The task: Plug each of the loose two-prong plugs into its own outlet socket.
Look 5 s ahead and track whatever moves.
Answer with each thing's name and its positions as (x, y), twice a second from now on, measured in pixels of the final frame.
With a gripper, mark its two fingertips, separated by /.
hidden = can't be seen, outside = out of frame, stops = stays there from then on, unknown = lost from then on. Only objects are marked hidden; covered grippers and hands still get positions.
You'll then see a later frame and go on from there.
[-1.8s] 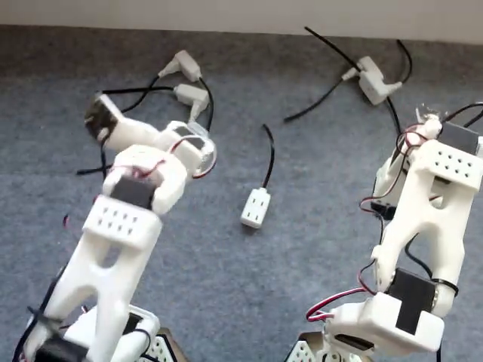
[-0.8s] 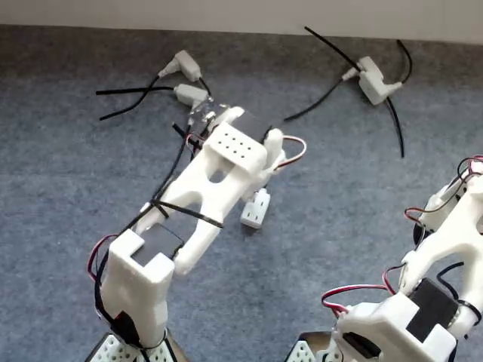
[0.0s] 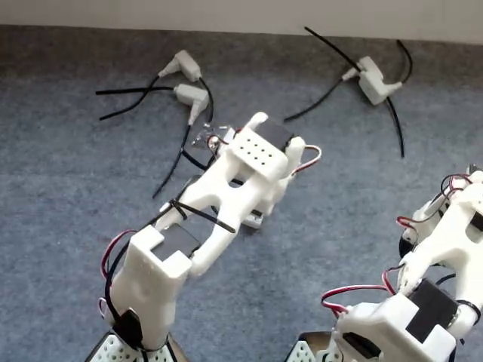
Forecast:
white outlet socket with black cord: (257, 205) (255, 207) (253, 208) (251, 209) (251, 209) (250, 208) (248, 207) (250, 195) (252, 184) (251, 174) (246, 168)
white two-prong plug with black cord: (240, 189) (239, 192) (237, 195) (235, 194) (236, 197) (235, 198) (232, 198) hidden hidden hidden (217, 148)
left gripper: (241, 198)/(251, 189) (240, 201)/(250, 192) (239, 204)/(249, 195) (236, 203)/(246, 194) (233, 205)/(248, 199) (231, 205)/(254, 213) (230, 205)/(261, 228) (232, 193)/(259, 214) (235, 181)/(257, 199) (236, 171)/(255, 190) (233, 161)/(254, 188)

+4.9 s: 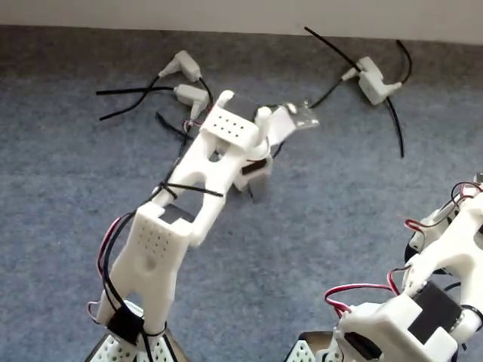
white outlet socket with black cord: (246, 168) hidden hidden (237, 92) stops
white two-prong plug with black cord: (218, 155) (214, 123) (213, 99) (219, 87) (220, 84) hidden (220, 84) stops
left gripper: (235, 169)/(255, 198) (229, 129)/(248, 150) (225, 101)/(245, 118) (226, 92)/(247, 106) (219, 81)/(256, 95) (204, 60)/(262, 70) (32, 32)/(145, 81) outside outside (93, 243)/(161, 256) (110, 233)/(172, 243)
right gripper: (410, 262)/(416, 265) (410, 262)/(416, 265) (412, 263)/(418, 266) (419, 267)/(425, 270) (430, 247)/(436, 250) (451, 210)/(457, 213) outside outside outside (374, 225)/(380, 225) (347, 218)/(355, 218)

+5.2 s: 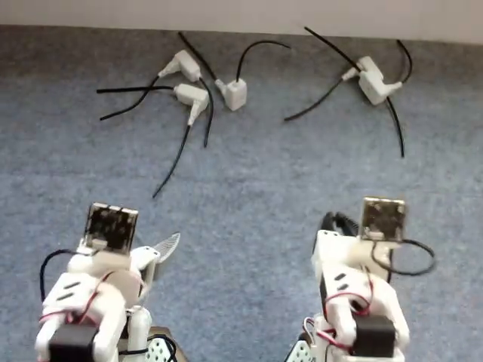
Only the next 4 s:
left gripper: (121, 226)/(179, 234) (123, 246)/(179, 253) (124, 251)/(178, 259) stops
right gripper: (329, 213)/(337, 213) (315, 244)/(325, 244) (315, 249)/(324, 249) stops

